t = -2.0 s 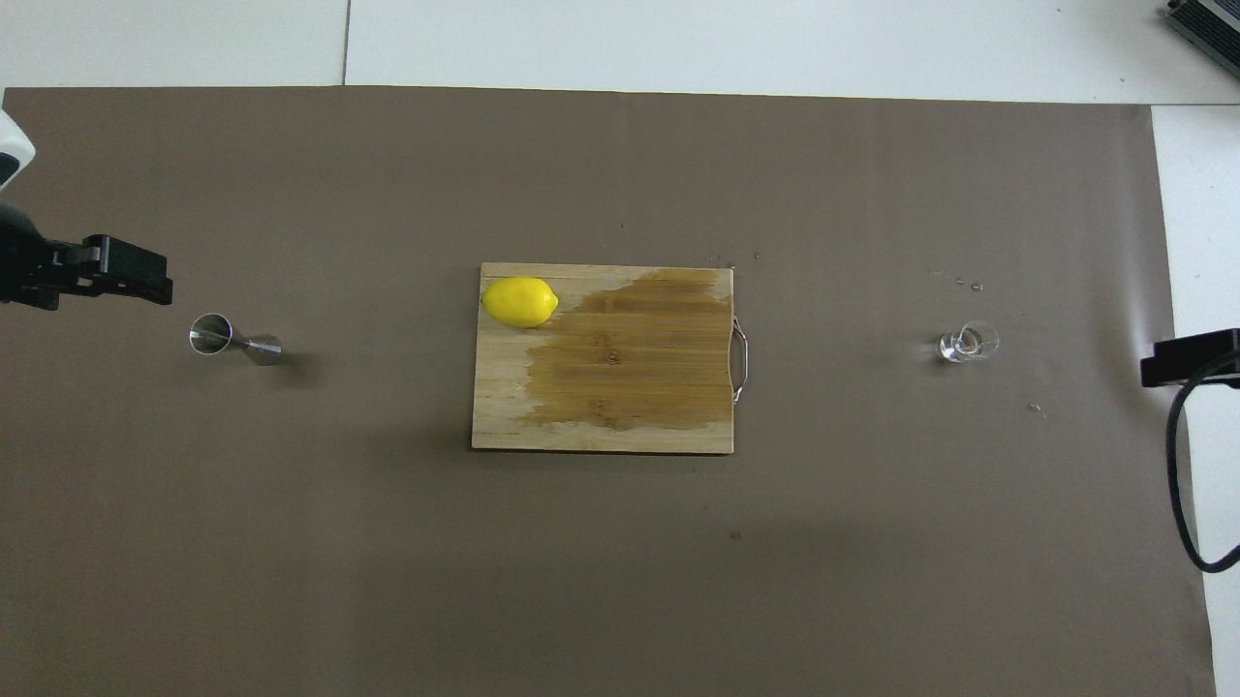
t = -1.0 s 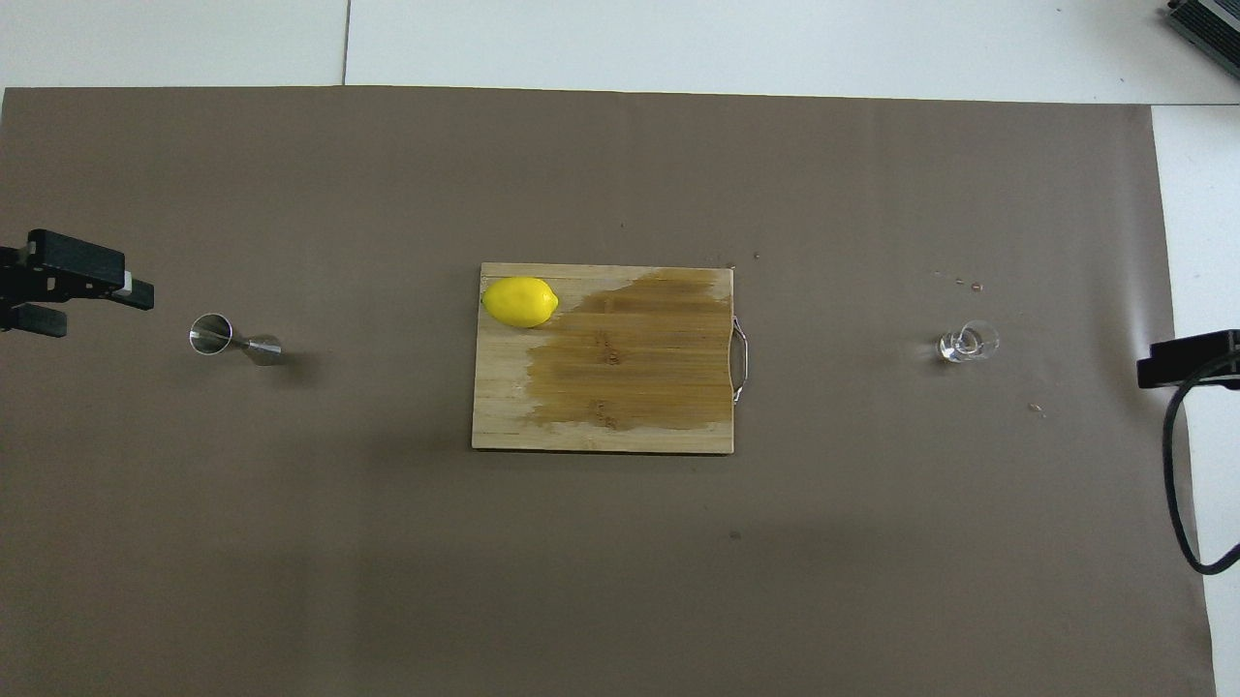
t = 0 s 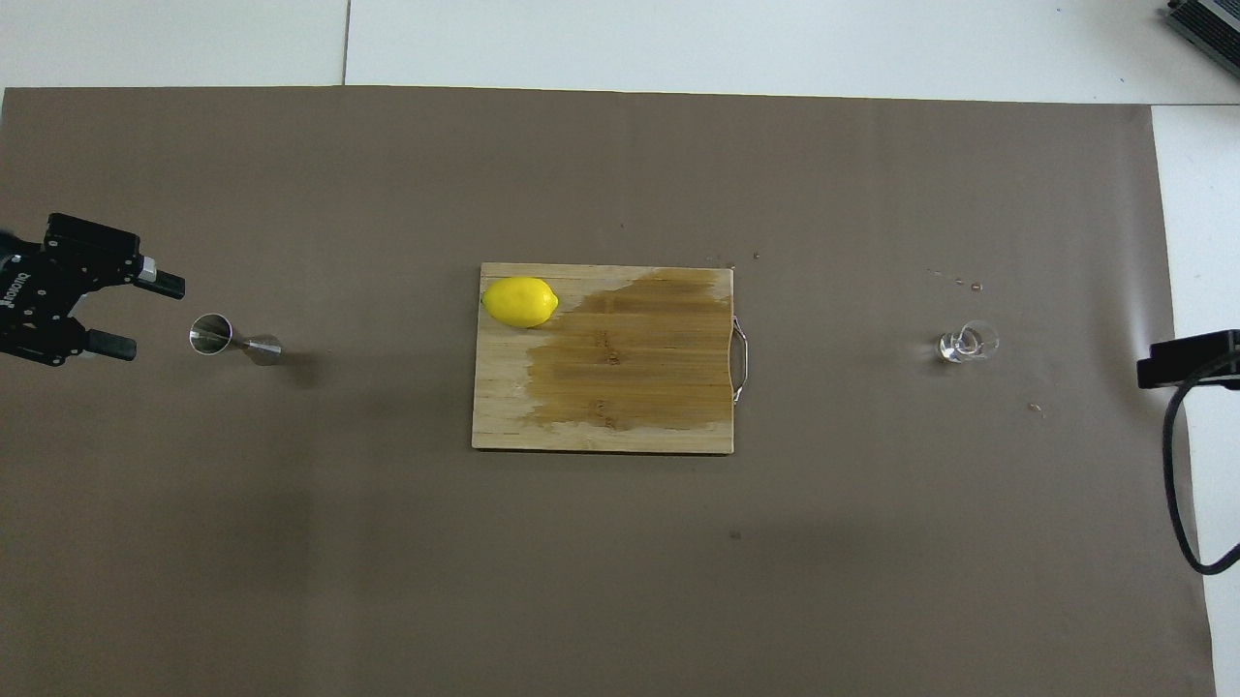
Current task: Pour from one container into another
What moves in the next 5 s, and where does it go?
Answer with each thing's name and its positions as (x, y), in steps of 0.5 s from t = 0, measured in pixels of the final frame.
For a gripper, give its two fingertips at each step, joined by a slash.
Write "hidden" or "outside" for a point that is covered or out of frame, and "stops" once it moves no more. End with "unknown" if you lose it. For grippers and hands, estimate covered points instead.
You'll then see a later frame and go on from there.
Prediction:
robot's left gripper: (176, 286)/(128, 343) (181, 273)/(150, 358) (167, 275)/(144, 361) (173, 261)/(156, 347) (174, 258)/(160, 343) (177, 266)/(165, 347) (184, 267)/(171, 344) (184, 274)/(170, 349) (198, 286)/(183, 359) (206, 297)/(193, 368) (210, 296)/(200, 369)

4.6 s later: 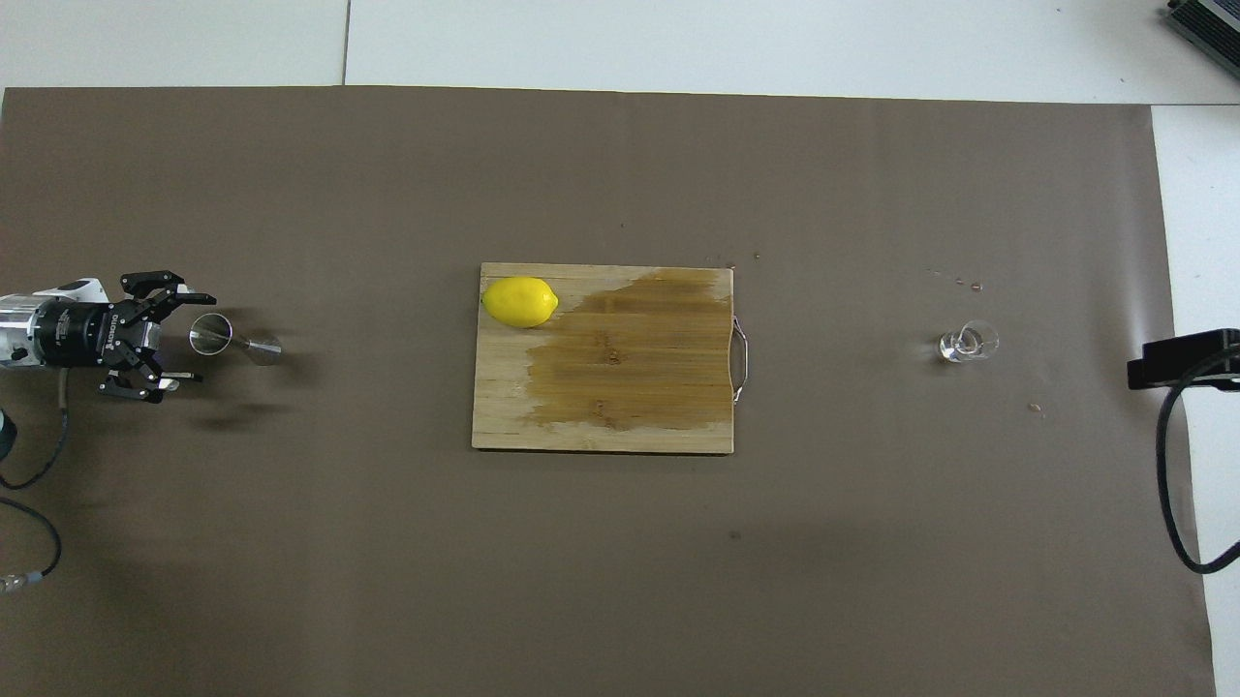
steel jigger: (232, 341) (232, 341) (232, 341) (232, 341) (232, 341) (232, 341) (232, 340) (240, 327) (287, 291) (385, 256) (501, 256)
robot's left gripper: (206, 299)/(193, 370) (211, 296)/(202, 369) (215, 296)/(205, 369) (217, 297)/(206, 370) (220, 299)/(210, 367) (225, 308)/(217, 356) (226, 313)/(220, 350) (231, 309)/(224, 346) (274, 262)/(267, 300) (384, 226)/(375, 267) (512, 227)/(503, 267)

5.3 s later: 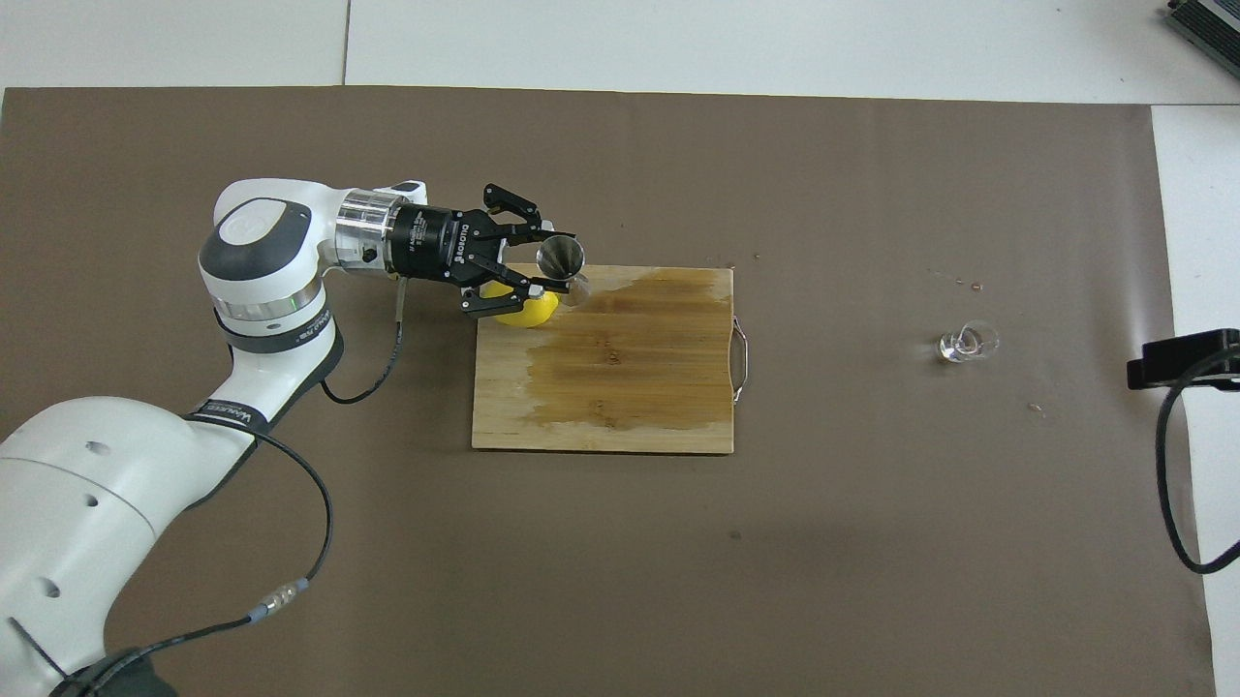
steel jigger: (564, 263) (610, 287) (613, 304) (612, 310) stops
robot's left gripper: (572, 239)/(564, 280) (625, 266)/(618, 306) (620, 281)/(614, 320) (625, 290)/(619, 328) (621, 291)/(615, 328) (620, 292)/(614, 329) (618, 290)/(612, 330) (611, 272)/(600, 344) (584, 258)/(574, 329) (470, 210)/(458, 285) (359, 196)/(332, 274)

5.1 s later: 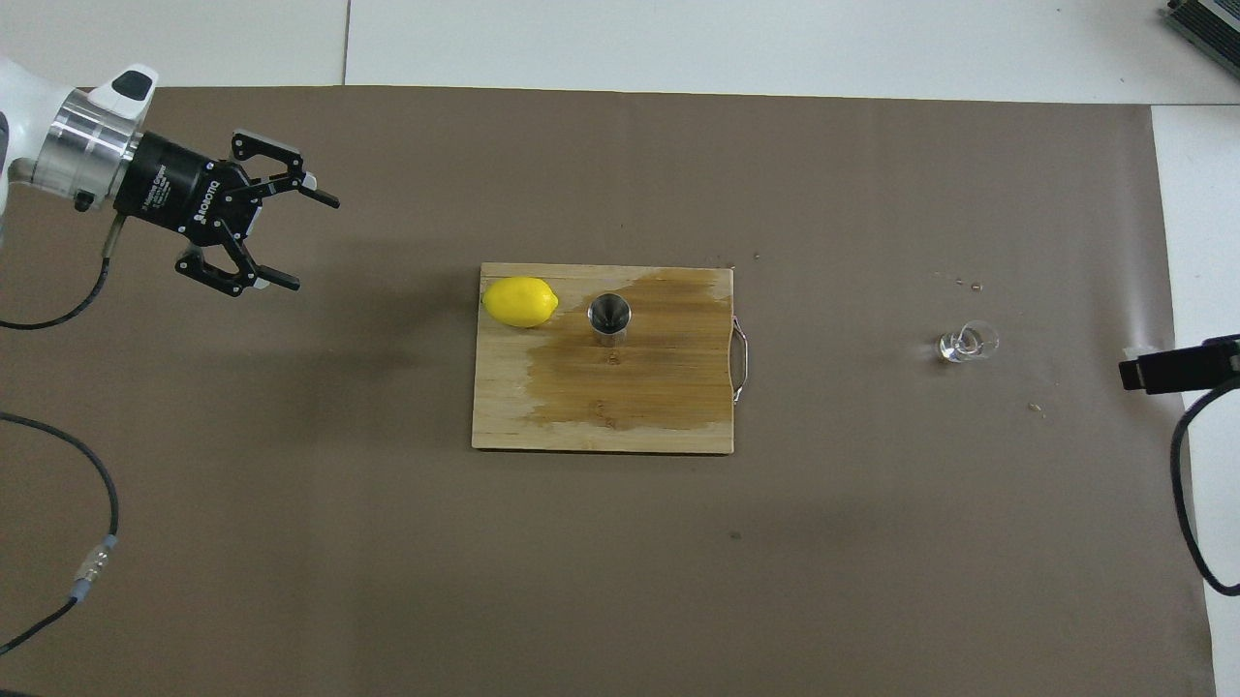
robot's left gripper: (334, 202)/(299, 277) (210, 257)/(132, 288) (186, 228)/(80, 226) (183, 285)/(76, 282) (173, 377)/(68, 378) (176, 370)/(71, 371) (150, 367)/(44, 373) (155, 353)/(49, 358) (105, 303)/outside (83, 320)/outside (97, 331)/outside
robot's right gripper: (1238, 359)/(1132, 375) (1179, 292)/(1121, 346) (1121, 289)/(1105, 359) (1049, 324)/(1051, 390) (1007, 307)/(1010, 373) (974, 306)/(979, 370) (971, 305)/(975, 369) (959, 303)/(963, 366) (954, 305)/(958, 362) (955, 308)/(958, 360) (952, 317)/(954, 350)

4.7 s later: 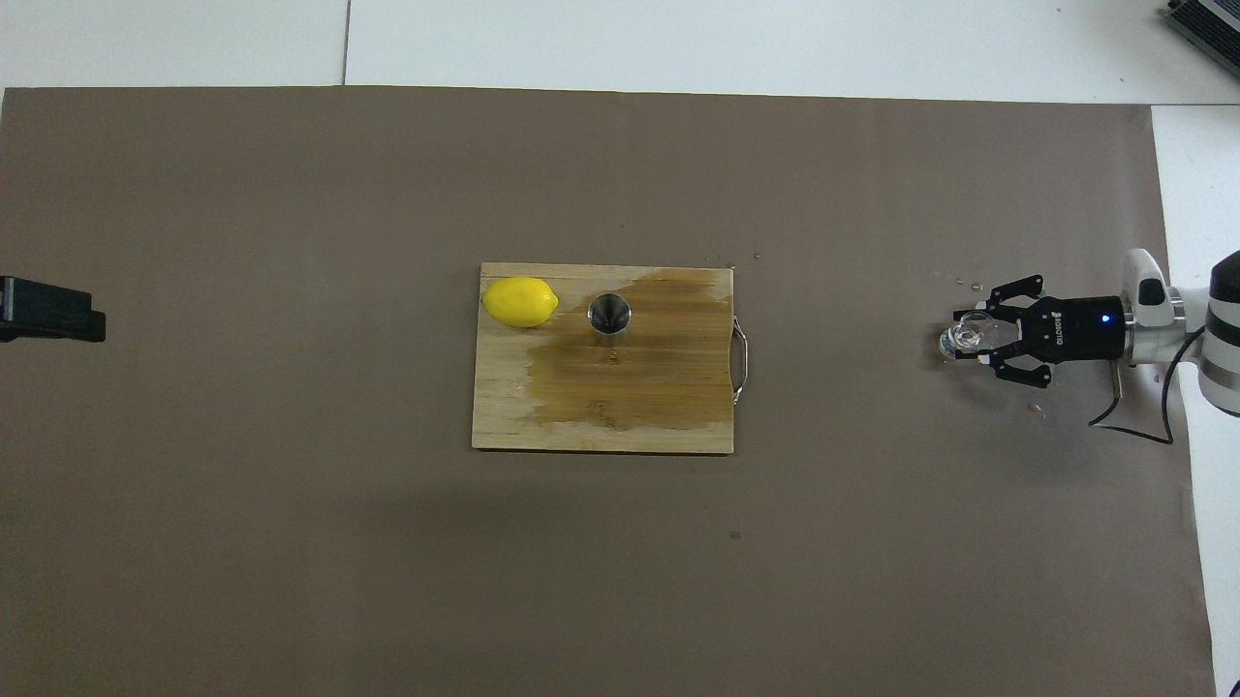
small clear glass: (969, 337) (967, 323) (939, 284) (864, 242) (766, 229) (692, 229) (655, 242) (654, 264) (652, 284) (645, 298) (639, 312)
robot's left gripper: (89, 322)/outside (100, 344)/outside (99, 376)/outside (100, 432)/outside (100, 433)/outside (99, 433)/outside (95, 349)/outside (88, 317)/outside stops
robot's right gripper: (952, 316)/(954, 351) (953, 314)/(954, 347) (930, 268)/(931, 304) (843, 220)/(838, 256) (752, 207)/(745, 244) (680, 210)/(670, 247) (651, 226)/(640, 263) (651, 252)/(640, 291) (651, 276)/(639, 314) (651, 285)/(638, 322) (641, 302)/(628, 339)

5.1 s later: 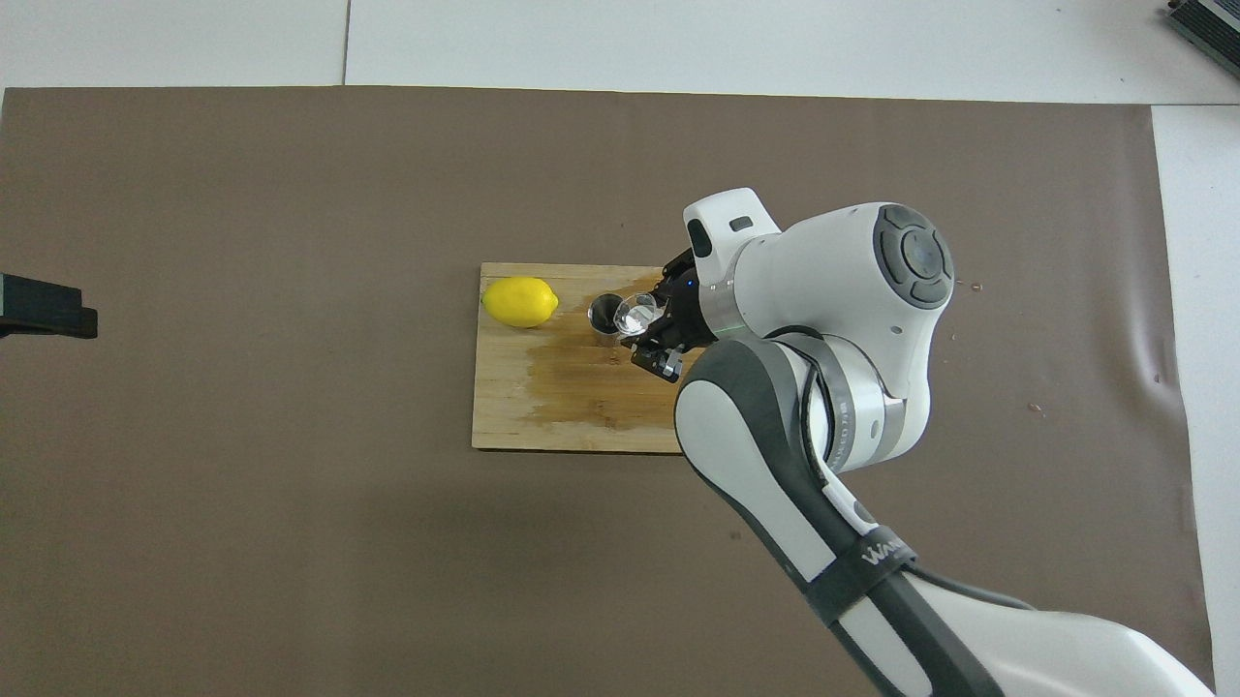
robot's left gripper: (81, 319)/outside (82, 326)/outside (96, 333)/outside (103, 326)/outside (118, 326)/(6, 337) (132, 319)/(22, 330) (136, 319)/(28, 329) (136, 319)/(28, 329) (138, 319)/(29, 329) stops

